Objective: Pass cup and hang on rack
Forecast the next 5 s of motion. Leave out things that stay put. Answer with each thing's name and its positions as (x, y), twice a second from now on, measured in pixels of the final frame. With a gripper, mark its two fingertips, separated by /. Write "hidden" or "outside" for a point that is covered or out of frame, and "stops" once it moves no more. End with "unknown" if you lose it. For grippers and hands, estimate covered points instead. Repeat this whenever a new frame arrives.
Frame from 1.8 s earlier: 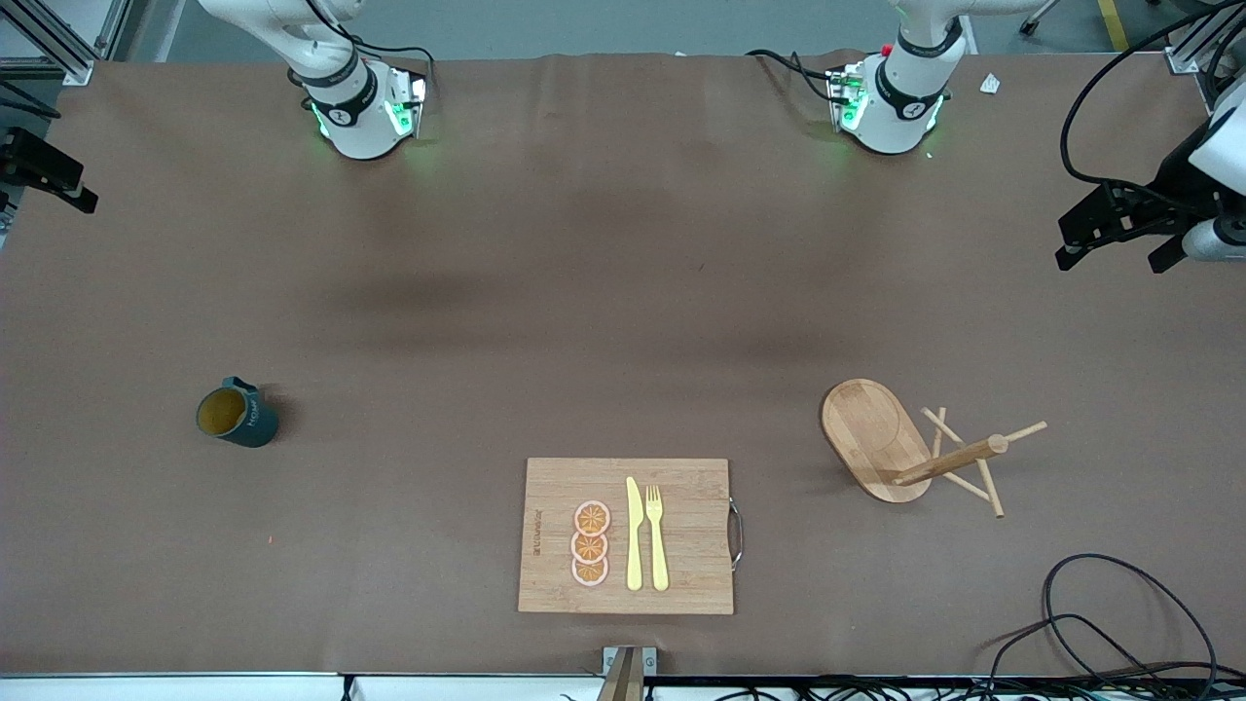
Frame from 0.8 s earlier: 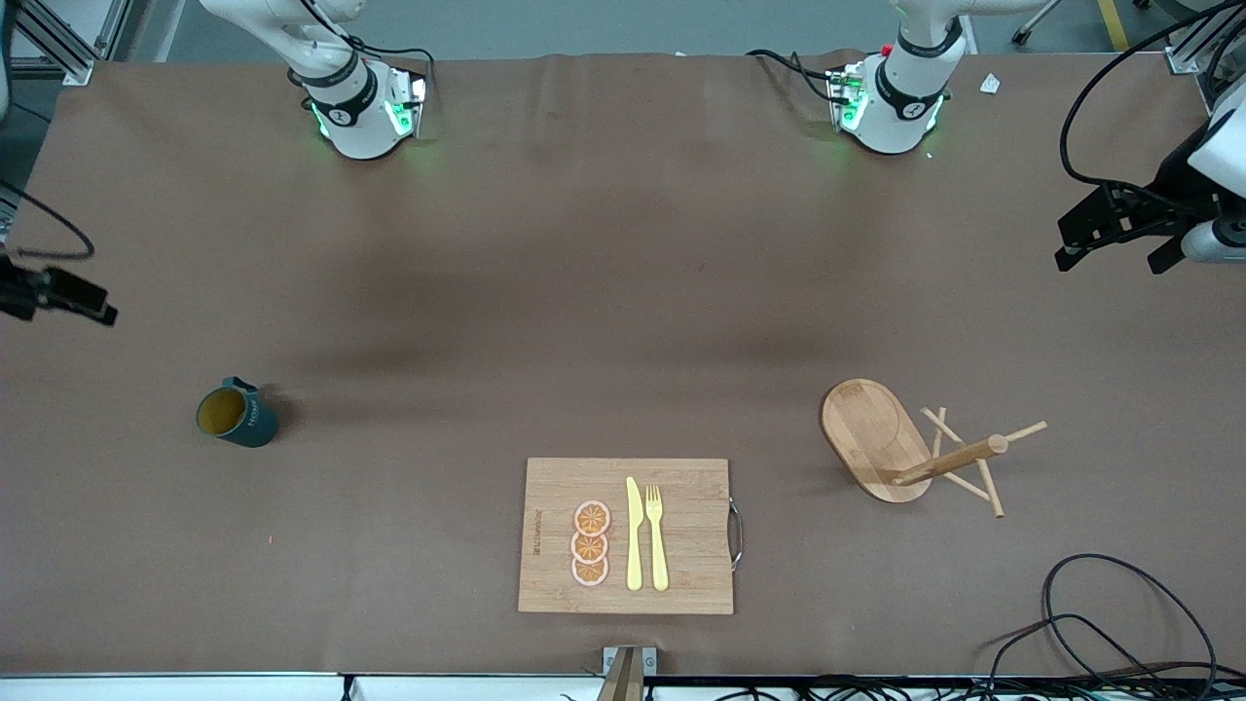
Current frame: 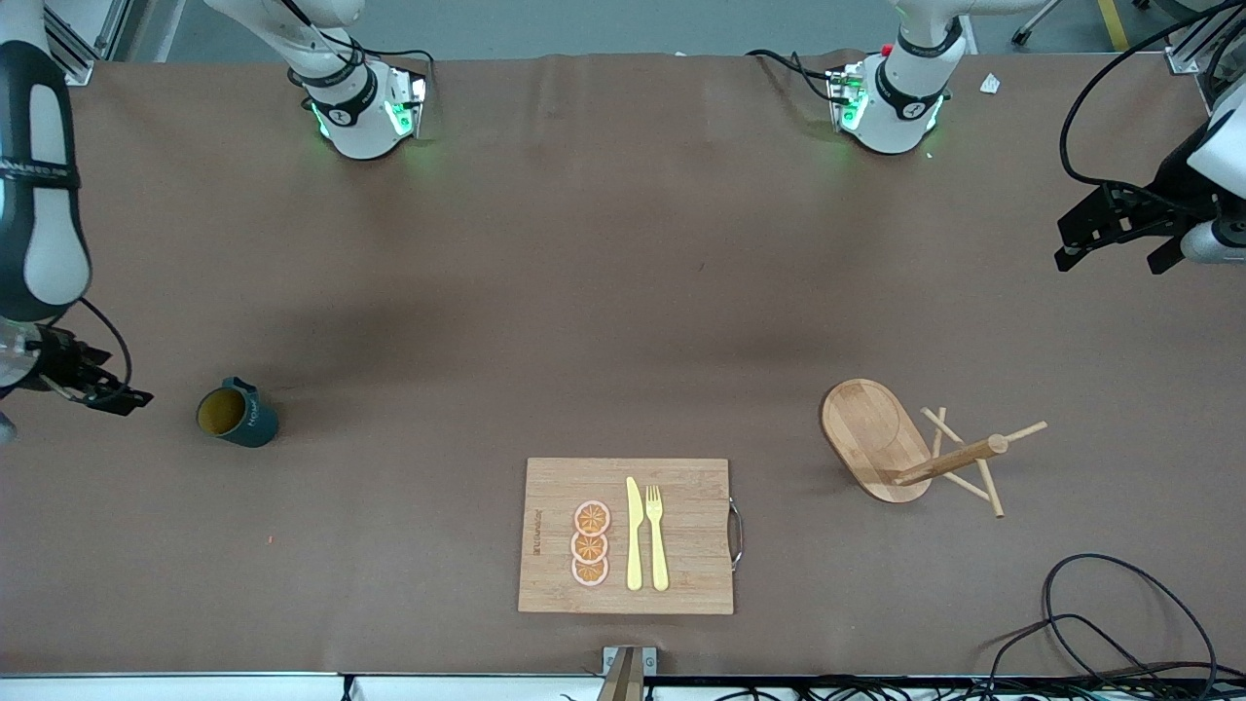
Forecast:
dark teal mug: (237, 415) (237, 415) (237, 415) (242, 413) (278, 402) (330, 388) (435, 363) (534, 343) (595, 339) (617, 335) (629, 335)
robot's right gripper: (101, 359)/(141, 398) (163, 360)/(188, 403) (200, 378)/(218, 417) (218, 390)/(225, 405) (244, 390)/(245, 391) (304, 373)/(306, 374) (409, 355)/(411, 355) (513, 336)/(515, 336) (574, 336)/(576, 336) (595, 324)/(598, 325) (607, 330)/(609, 331)

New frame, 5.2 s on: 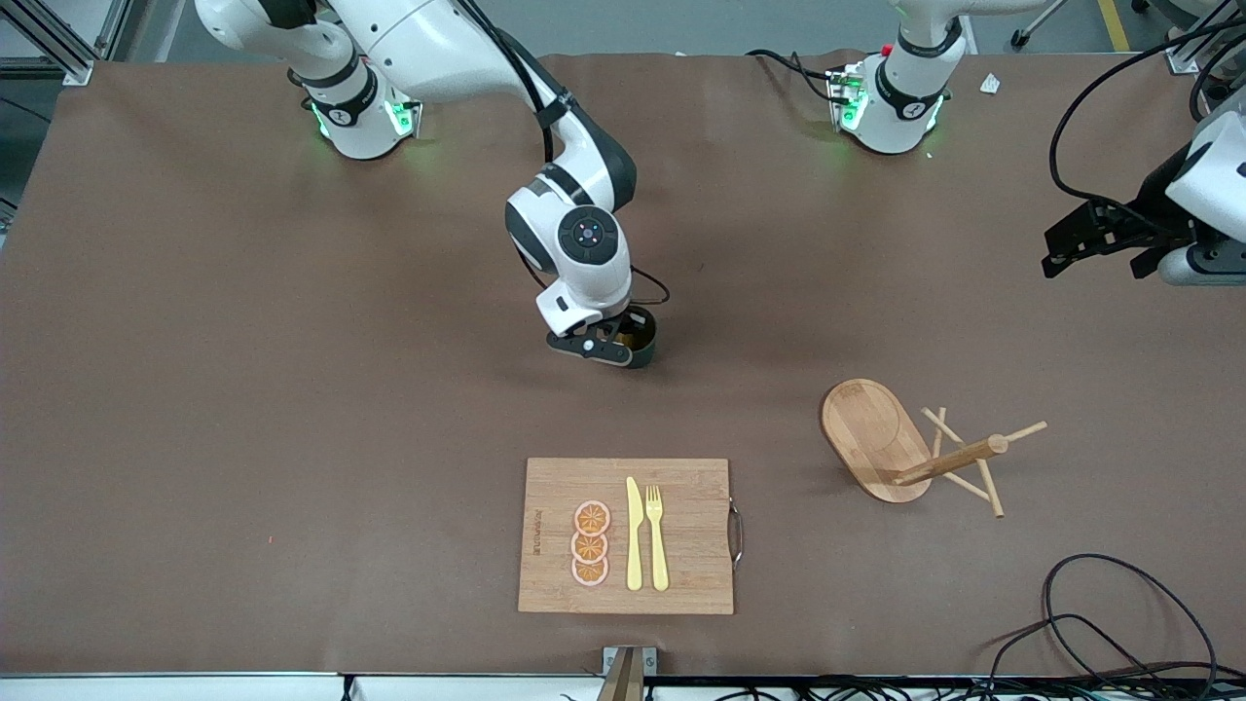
robot's left gripper: (1049, 272)/(1130, 272) (998, 278)/(1070, 259) (918, 280)/(985, 254) (852, 280)/(915, 246) (764, 274)/(821, 233) (671, 278)/(718, 235) (615, 280)/(655, 241) (604, 311)/(641, 276) (598, 325)/(636, 293) (604, 341)/(643, 311) (600, 347)/(639, 320)
robot's right gripper: (609, 330)/(611, 331) (605, 333)/(627, 337) (587, 332)/(639, 342) (479, 344)/(539, 348) (307, 361)/(373, 357) (136, 344)/(210, 339) (76, 335)/(151, 332) (87, 340)/(162, 335) (96, 335)/(171, 329) (61, 298)/(141, 294) (21, 240)/(106, 239)

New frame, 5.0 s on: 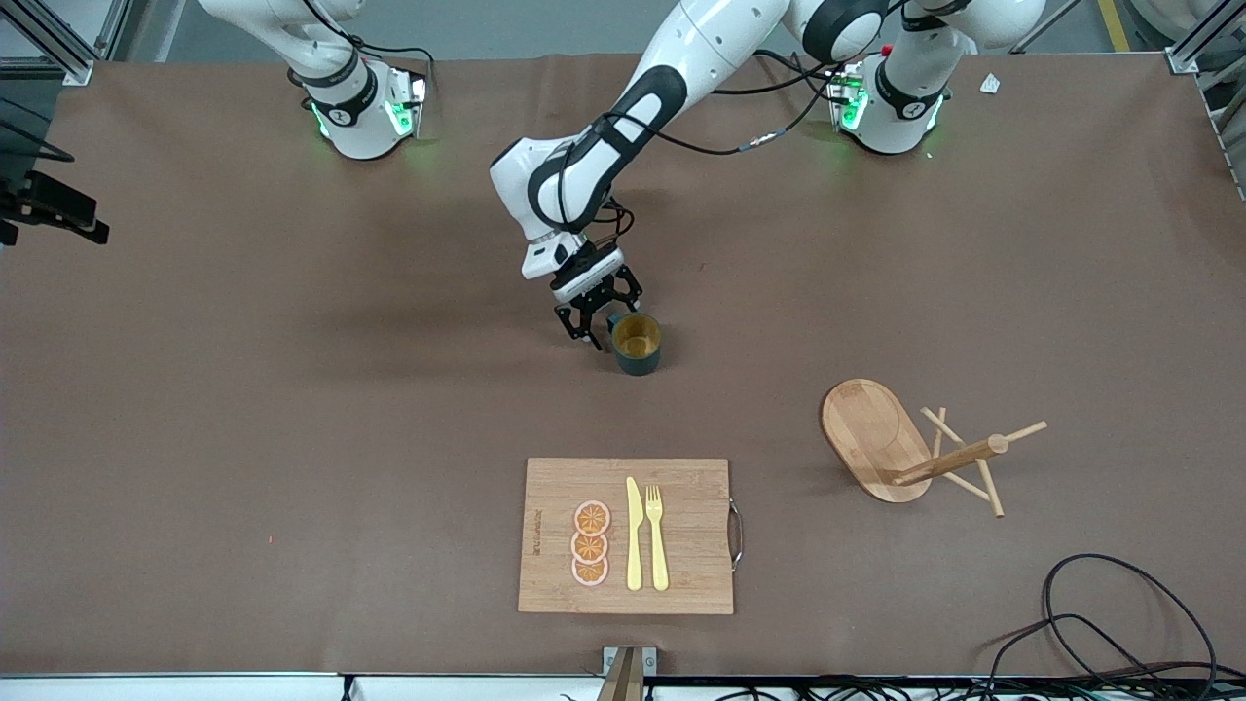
dark teal mug: (635, 343) (635, 349) (636, 352) (636, 356) (657, 363) (675, 373) (714, 379) (764, 384) (814, 388) (855, 389) (893, 388)
robot's left gripper: (601, 347)/(638, 321) (611, 346)/(632, 332) (614, 344)/(623, 338) (609, 347)/(618, 340) (615, 342)/(625, 333) (634, 343)/(644, 333) (680, 361)/(688, 349) (744, 371)/(750, 359) (801, 369)/(806, 358) (862, 360)/(867, 350) (903, 359)/(907, 350)
robot's right gripper: (18, 237)/(103, 236) (1, 213)/(88, 212) outside/(83, 194) (0, 196)/(90, 192) stops

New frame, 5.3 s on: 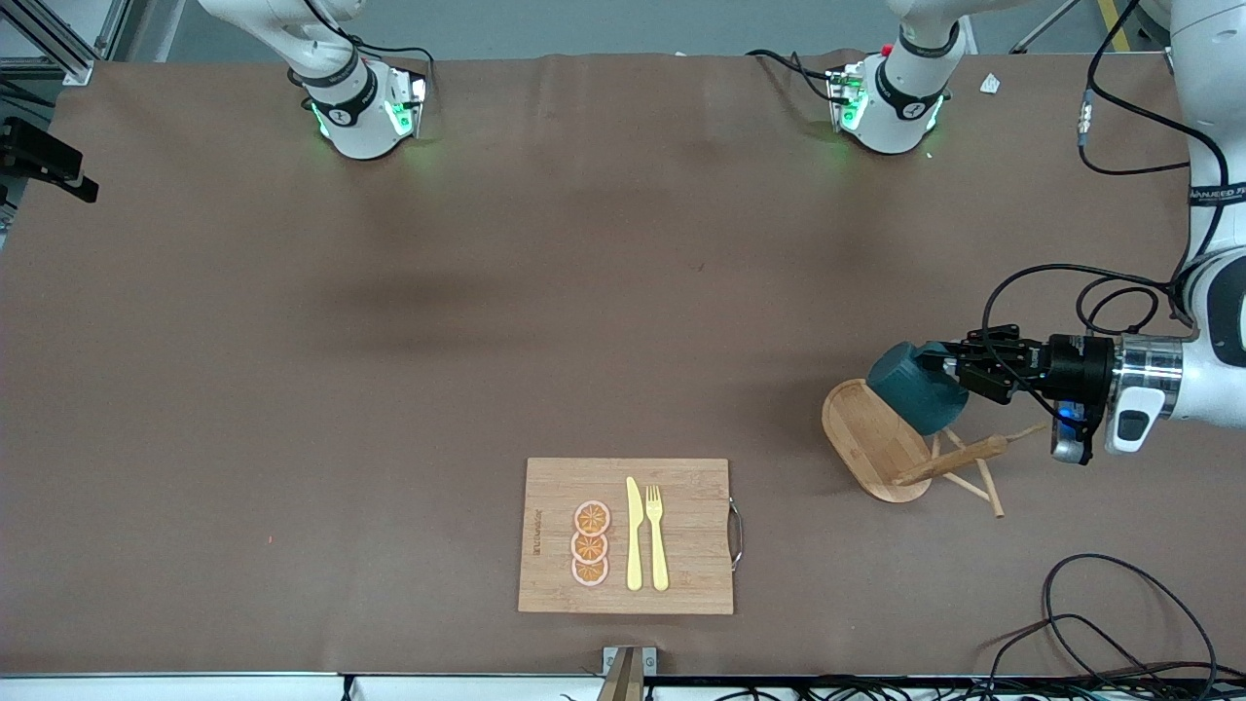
dark teal mug: (917, 388) (933, 396) (938, 403) (928, 415) (923, 422) stops
robot's left gripper: (925, 359)/(927, 350) (942, 366)/(943, 358) (948, 372)/(949, 365) (958, 384)/(960, 357) (1005, 372)/(1005, 333) (1007, 340)/(1032, 307) (1012, 310)/(1077, 299) (996, 302)/(1080, 304) (997, 294)/(1082, 297) (1017, 269)/(1103, 271) (1026, 250)/(1108, 248)

